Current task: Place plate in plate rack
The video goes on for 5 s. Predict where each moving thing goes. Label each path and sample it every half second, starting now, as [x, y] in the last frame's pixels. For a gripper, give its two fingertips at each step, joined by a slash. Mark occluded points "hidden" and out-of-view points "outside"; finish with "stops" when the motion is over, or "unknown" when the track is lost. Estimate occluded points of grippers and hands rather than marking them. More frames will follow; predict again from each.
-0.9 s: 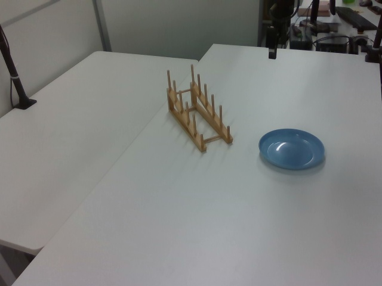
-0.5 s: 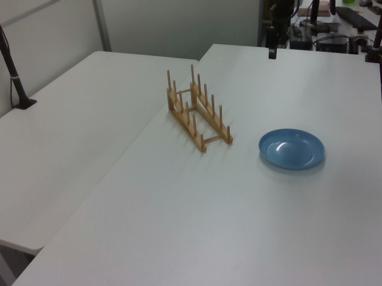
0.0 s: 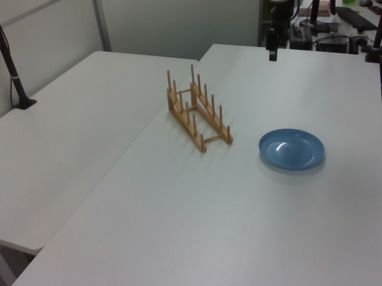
blue plate: [291, 149] [291, 149] [291, 149] [291, 149] [295, 148] [277, 121] [244, 89] [206, 56] [192, 55] [192, 66] [192, 70]
gripper: [282, 47]/[273, 61] [282, 78]/[286, 92] [282, 114]/[288, 124] [285, 127]/[288, 132] [286, 130]/[287, 130] [272, 105]/[272, 106] [255, 67]/[255, 68] [223, 40]/[222, 40] [215, 44]/[214, 45] [214, 51]/[213, 51] [214, 52]/[213, 52]

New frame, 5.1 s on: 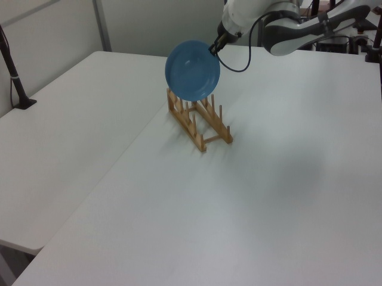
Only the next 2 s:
blue plate: [192, 70] [197, 87] [197, 90] stops
gripper: [214, 53]/[213, 54] [217, 55]/[210, 63] [220, 51]/[208, 64] [231, 58]/[214, 72] [257, 58]/[246, 71]

